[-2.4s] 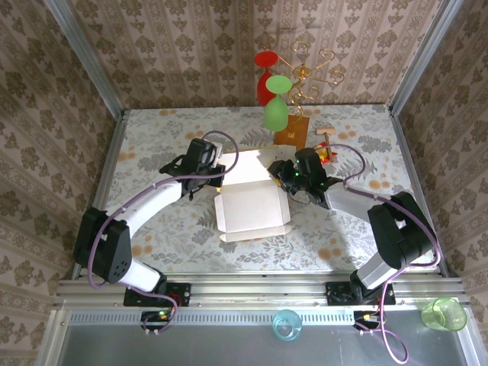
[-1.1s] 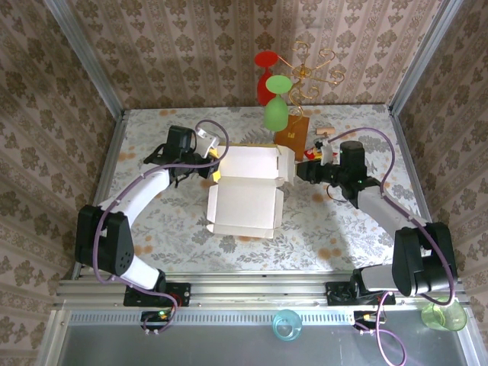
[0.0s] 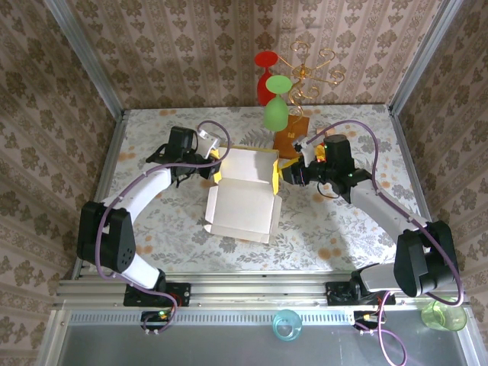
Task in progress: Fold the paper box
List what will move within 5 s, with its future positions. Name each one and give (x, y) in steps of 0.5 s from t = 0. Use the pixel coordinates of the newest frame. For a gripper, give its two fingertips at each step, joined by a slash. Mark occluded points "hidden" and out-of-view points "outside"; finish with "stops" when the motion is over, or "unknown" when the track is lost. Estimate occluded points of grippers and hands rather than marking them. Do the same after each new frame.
yellow and white paper box: (245, 194) (245, 192) (246, 191) (250, 187) (253, 183) (254, 182) (251, 188) (250, 190) (249, 192) (248, 196) (247, 200)
robot's left gripper: (220, 164)/(220, 164) (220, 164)/(220, 164) (219, 164)/(219, 164) (221, 162)/(222, 163) (221, 162)/(221, 162) (220, 162)/(220, 162) (220, 164)/(220, 164) (219, 165)/(220, 165) (219, 167)/(219, 167) (218, 169)/(219, 169) (217, 174)/(217, 174)
robot's right gripper: (279, 171)/(283, 167) (275, 172)/(280, 167) (275, 178)/(279, 174) (274, 171)/(278, 166) (274, 163)/(280, 158) (274, 159)/(280, 155) (277, 154)/(285, 148) (300, 144)/(310, 139) (297, 163)/(302, 160) (281, 173)/(286, 168) (275, 167)/(281, 163)

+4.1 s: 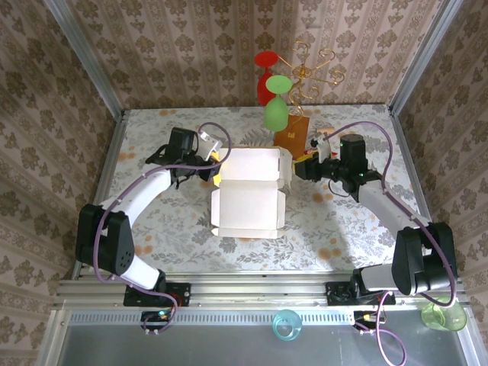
yellow and white paper box: (249, 192) (248, 197) (247, 201) (247, 211) stops
robot's left gripper: (219, 166)/(220, 167) (217, 172)/(218, 172) (218, 177)/(218, 177) (218, 189)/(218, 190) stops
robot's right gripper: (292, 164)/(297, 161) (280, 174)/(286, 169) (274, 168)/(280, 165) (275, 189)/(281, 186) (273, 187)/(280, 183) (271, 184)/(280, 180) (267, 181)/(276, 176) (265, 181)/(273, 177) (268, 177)/(271, 175) (270, 175)/(271, 175) (273, 175)/(274, 175)

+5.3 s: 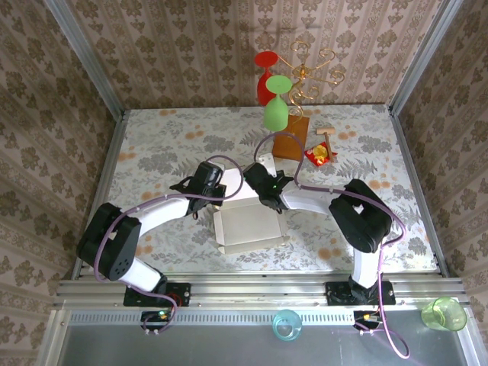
robot's left gripper: (216, 189)/(217, 189) (211, 189)/(213, 189) (212, 187)/(212, 187) (212, 187)/(212, 187) (205, 184)/(220, 182) (196, 177)/(208, 167) (208, 178)/(215, 170) (211, 178)/(214, 174) stops
robot's right gripper: (273, 176)/(274, 176) (271, 176)/(272, 176) (271, 176)/(272, 176) (271, 176)/(272, 176) (272, 176)/(273, 176) (271, 175)/(272, 175) (271, 175)/(272, 175) (271, 176)/(271, 176) (270, 179)/(276, 177) (265, 171)/(286, 168) (273, 160)/(284, 166)

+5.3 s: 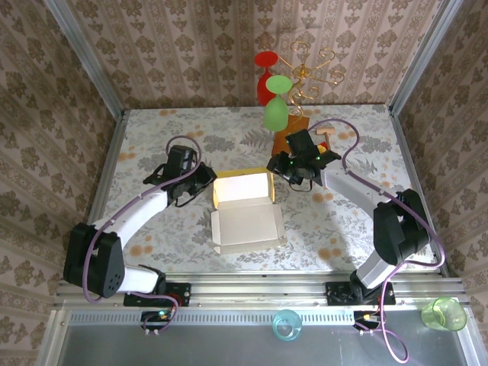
yellow and white paper box: (246, 211) (245, 212) (242, 211) (243, 212) (244, 215) (245, 216) (244, 214) (244, 213) (244, 213) (244, 210) (245, 201)
robot's left gripper: (213, 178)/(214, 177) (213, 178)/(215, 176) (215, 172)/(216, 171) (214, 177)/(216, 176) (217, 182)/(218, 181) (217, 182)/(219, 181) (217, 180)/(219, 179) (215, 165)/(224, 160) (210, 156)/(219, 151) (193, 179)/(203, 174) (186, 191)/(197, 182)
robot's right gripper: (271, 168)/(280, 173) (272, 170)/(281, 175) (279, 177)/(292, 180) (276, 171)/(288, 176) (272, 177)/(284, 183) (275, 182)/(282, 185) (277, 183)/(288, 188) (282, 182)/(296, 184) (273, 191)/(286, 192) (275, 190)/(280, 190) (289, 190)/(289, 190)

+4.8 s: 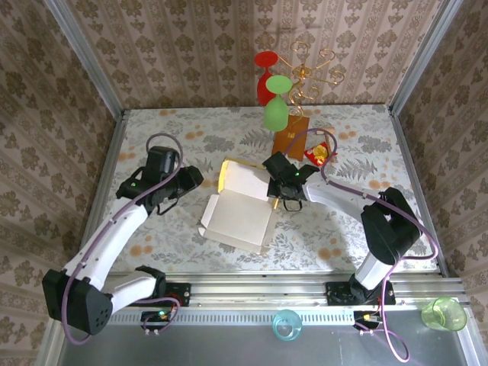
yellow and white paper box: (243, 205) (248, 195) (252, 194) (254, 196) (255, 197) (245, 198) (232, 200) (223, 201) (230, 199) (237, 196) (239, 198)
robot's left gripper: (189, 183)/(199, 177) (191, 204)/(203, 193) (207, 213)/(218, 205) (212, 209)/(216, 206) (212, 207)/(212, 207) (200, 183)/(201, 183) (193, 172)/(193, 172) (212, 163)/(212, 163) (230, 156)/(230, 156) (242, 159)/(242, 160) (243, 163)/(244, 163)
robot's right gripper: (280, 189)/(280, 189) (291, 192)/(291, 192) (289, 198)/(289, 198) (289, 203)/(289, 203) (287, 203)/(288, 204) (272, 187)/(285, 197) (266, 186)/(280, 195) (262, 165)/(272, 168) (272, 153)/(278, 166) (271, 160)/(272, 175) (282, 166)/(284, 181)

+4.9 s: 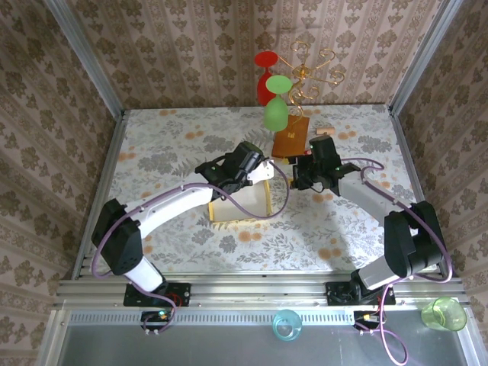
yellow and white paper box: (239, 197) (243, 199) (244, 199) (242, 197) (242, 194) (243, 191) (245, 190) stops
robot's left gripper: (243, 163)/(243, 163) (249, 166)/(249, 166) (251, 162)/(254, 176) (166, 165)/(174, 158) (194, 173)/(196, 167) (208, 168)/(210, 161) (199, 176)/(201, 166) (205, 180)/(207, 170) (202, 178)/(205, 169) (212, 174)/(214, 166) (214, 173)/(215, 165)
robot's right gripper: (284, 164)/(285, 179) (274, 166)/(274, 179) (275, 176)/(275, 178) (274, 177)/(274, 177) (274, 176)/(274, 176) (273, 170)/(273, 170) (273, 163)/(273, 163) (273, 165)/(273, 165) (274, 167)/(274, 167) (274, 167)/(274, 167) (274, 163)/(274, 163)

